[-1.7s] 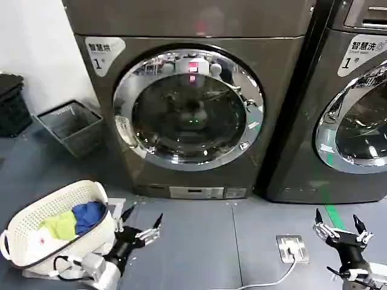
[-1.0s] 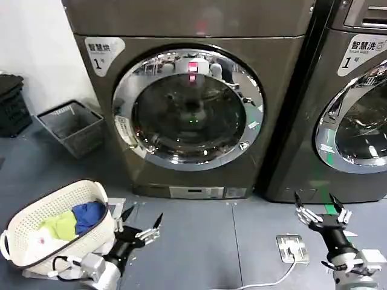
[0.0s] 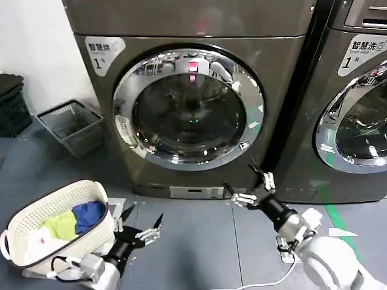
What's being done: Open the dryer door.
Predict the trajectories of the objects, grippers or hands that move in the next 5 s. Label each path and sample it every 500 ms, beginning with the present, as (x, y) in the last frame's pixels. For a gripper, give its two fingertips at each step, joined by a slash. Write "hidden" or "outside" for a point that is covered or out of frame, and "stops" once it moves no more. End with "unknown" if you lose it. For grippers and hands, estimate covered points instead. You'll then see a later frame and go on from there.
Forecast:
right gripper: (223, 182)/(249, 164) (202, 168)/(226, 150) (182, 156)/(205, 138) (167, 151)/(188, 133) (155, 148)/(176, 130) (144, 146)/(166, 128) (133, 145)/(155, 128) (126, 144)/(147, 126) (120, 142)/(141, 125) (114, 142)/(135, 125) (111, 146)/(132, 128)

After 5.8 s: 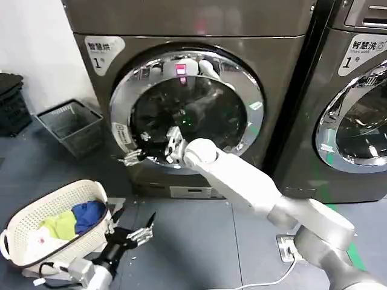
round chrome and glass dryer door: (186, 112) (186, 119) (185, 125) (185, 132) (190, 142) (196, 153) (202, 160) (210, 166) (242, 176) (301, 185) (330, 167)
left gripper: (125, 207)/(155, 211) (96, 196)/(128, 199) (66, 184)/(100, 186) (52, 165)/(85, 168) (74, 151)/(104, 160) (114, 146)/(137, 165) (154, 150)/(170, 179) (184, 154)/(197, 185) (212, 154)/(225, 188) (242, 155)/(255, 188) (268, 152)/(284, 182)
right gripper: (110, 156)/(130, 137) (114, 172)/(132, 148) (117, 188)/(133, 160) (123, 206)/(137, 173) (130, 236)/(144, 195) (156, 249)/(168, 205) (196, 236)/(206, 200) (263, 212)/(287, 190) (314, 211)/(348, 198) outside outside

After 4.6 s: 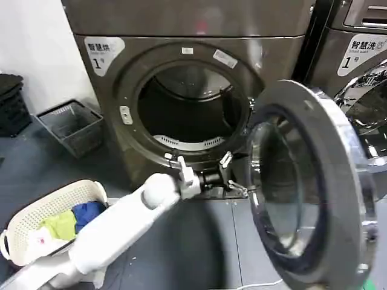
round chrome and glass dryer door: (313, 187) (334, 161) (337, 139) (336, 158) stops
left gripper: (249, 155)/(261, 188) (273, 152)/(290, 180) (289, 152)/(305, 182) (295, 152)/(312, 182) (264, 152)/(281, 178) (181, 150)/(209, 166) (109, 169)/(137, 166) (86, 190)/(109, 192) (76, 206)/(99, 202) (68, 207)/(88, 197) (63, 209)/(83, 194)

